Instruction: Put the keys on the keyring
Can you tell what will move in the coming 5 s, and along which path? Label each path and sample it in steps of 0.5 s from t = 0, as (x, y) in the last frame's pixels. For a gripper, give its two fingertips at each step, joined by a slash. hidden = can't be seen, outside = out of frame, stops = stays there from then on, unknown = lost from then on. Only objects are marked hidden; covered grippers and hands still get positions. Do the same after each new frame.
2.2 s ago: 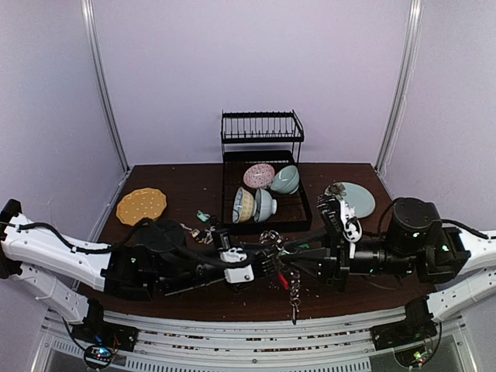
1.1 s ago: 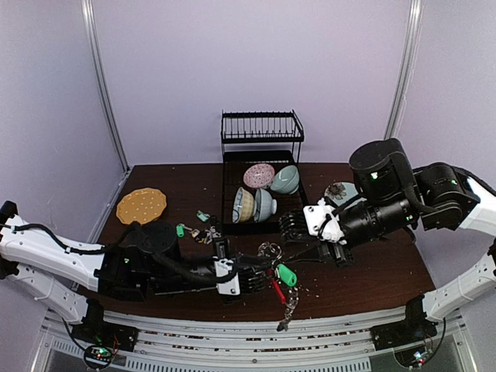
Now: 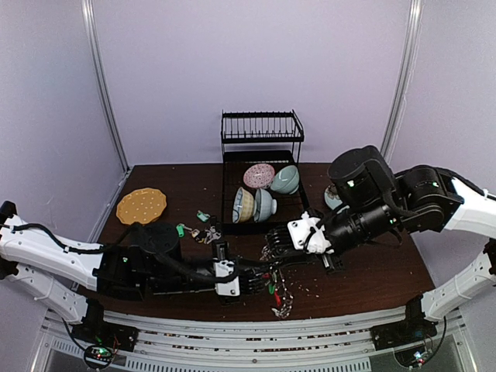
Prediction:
large metal keyring with red handle: (277, 282) (274, 273) (269, 223) (281, 228) (279, 229) (279, 228) (278, 227) (275, 230) (273, 231) (271, 229) (269, 226)
key with green tag: (272, 284) (284, 264) (269, 221) (280, 228) (275, 224) (273, 223) (270, 224) (273, 226) stops
left gripper: (270, 264)/(270, 268) (252, 221)/(257, 249) (256, 219)/(263, 242) (263, 231)/(267, 238) (279, 237)/(281, 244) (279, 236)/(279, 241) (276, 236)/(276, 241) (274, 228)/(274, 232) stops
right gripper: (270, 260)/(273, 265) (274, 247)/(275, 253) (274, 211)/(276, 216) (283, 211)/(284, 216) (279, 210)/(280, 214) (278, 208)/(280, 212) (277, 207)/(279, 212) (276, 210)/(277, 214) (276, 213)/(278, 218) (278, 215)/(279, 220) (278, 217)/(279, 221)

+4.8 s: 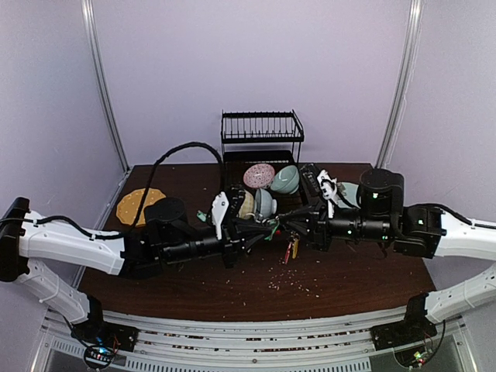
large metal keyring with red handle: (270, 227) (268, 226) (268, 217) (270, 221) (269, 222) (268, 226) (267, 238) (267, 256) (263, 266) (265, 270) (265, 272)
key with green tag: (272, 229) (273, 229) (276, 224) (276, 226) (276, 229) (278, 229) (274, 235) (266, 251) (262, 262) stops
left gripper: (271, 227)/(271, 231) (271, 228)/(271, 232) (262, 220)/(267, 230) (279, 210)/(283, 223) (276, 215)/(276, 219) (275, 215)/(275, 220) (271, 221)/(271, 226) (268, 235)/(267, 240) (267, 246)/(265, 250) stops
right gripper: (278, 216)/(279, 221) (278, 218)/(279, 222) (280, 209)/(282, 213) (277, 210)/(278, 215) (276, 211)/(277, 216) (275, 212)/(277, 217) (275, 220)/(277, 225) (275, 230)/(276, 235) (271, 239)/(273, 244) (267, 244)/(270, 249) (269, 245)/(271, 250)

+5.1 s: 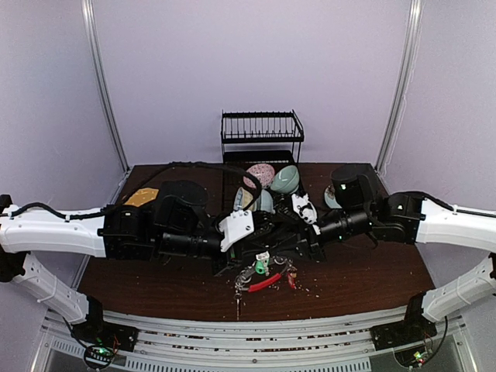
large metal keyring with red handle: (264, 272) (259, 267) (261, 262) (262, 265) (260, 263) (258, 262) (258, 262) (259, 261) (258, 262) (259, 262) (256, 259)
key with green tag: (261, 263) (262, 259) (264, 257) stops
left gripper: (266, 248)/(264, 252) (268, 243)/(267, 248) (269, 241)/(268, 246) stops

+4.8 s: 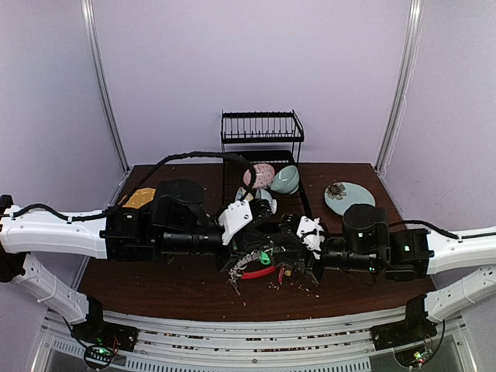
large metal keyring with red handle: (257, 262) (254, 251) (256, 251) (277, 244) (278, 255) (277, 261) (271, 270) (272, 274) (269, 273) (261, 270) (258, 267)
key with green tag: (266, 255) (264, 253) (266, 250) (267, 246) (274, 252) (275, 248) (272, 259) (265, 260) (262, 261) stops
left gripper: (270, 239)/(269, 243) (270, 236)/(269, 241) (270, 234)/(269, 238) (269, 227)/(268, 232) (276, 233)/(276, 239) (260, 220)/(266, 245) (267, 230)/(269, 246) (272, 241)/(271, 247) (267, 243)/(266, 248) (264, 242)/(263, 246) (263, 240)/(262, 245)
right gripper: (271, 244)/(273, 254) (271, 240)/(273, 250) (273, 238)/(274, 245) (280, 233)/(280, 237) (283, 236)/(284, 241) (281, 233)/(282, 237) (275, 245)/(276, 249) (275, 247)/(276, 253) (281, 242)/(277, 257) (269, 240)/(268, 248) (264, 238)/(265, 243)

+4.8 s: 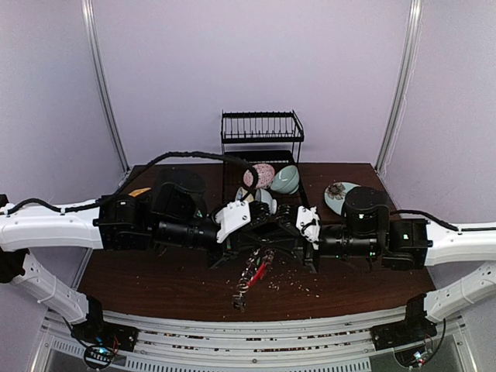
large metal keyring with red handle: (256, 268) (261, 265) (274, 254) (275, 261) (272, 262) (270, 263) (269, 264) (265, 251) (257, 244) (248, 251) (253, 253)
key with green tag: (258, 260) (262, 257) (273, 244) (278, 246) (270, 250) (268, 251) (265, 252) (264, 246) (258, 242) (252, 245) (256, 246)
left gripper: (262, 241)/(261, 246) (264, 239)/(264, 245) (266, 237)/(266, 246) (264, 235)/(261, 250) (246, 226)/(245, 250) (257, 229)/(256, 244) (268, 232)/(266, 238) (269, 225)/(268, 230) (266, 223)/(265, 228) (262, 228)/(260, 233) (262, 229)/(260, 233)
right gripper: (262, 239)/(263, 243) (266, 236)/(267, 241) (266, 227)/(267, 232) (268, 229)/(270, 234) (272, 235)/(273, 239) (271, 234)/(272, 239) (271, 234)/(271, 239) (272, 224)/(273, 231) (269, 221)/(270, 229) (260, 229)/(263, 236) (261, 229)/(263, 235)

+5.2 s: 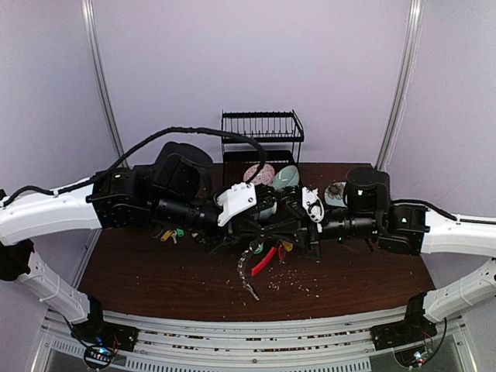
large metal keyring with red handle: (260, 254) (266, 249) (272, 245) (266, 256) (262, 259) (263, 263) (267, 267) (269, 272) (258, 278) (247, 284) (246, 284)
key with green tag: (258, 246) (264, 239) (267, 237) (263, 245) (259, 247) (259, 252) (262, 259) (264, 267) (254, 278) (244, 289) (243, 290)
left gripper: (263, 229)/(261, 233) (262, 226)/(261, 232) (263, 223)/(261, 232) (264, 225)/(262, 238) (266, 228)/(264, 234) (267, 233)/(264, 238) (267, 240)/(263, 245) (265, 249)/(260, 253) (248, 264)/(243, 270) (232, 280)/(226, 286) (198, 219)/(188, 234)
right gripper: (263, 228)/(264, 234) (264, 221)/(265, 226) (265, 219)/(265, 223) (266, 223)/(267, 228) (266, 227)/(267, 232) (276, 228)/(278, 233) (290, 227)/(294, 233) (302, 227)/(307, 233) (303, 230)/(307, 236) (303, 234)/(308, 240) (339, 212)/(346, 225)

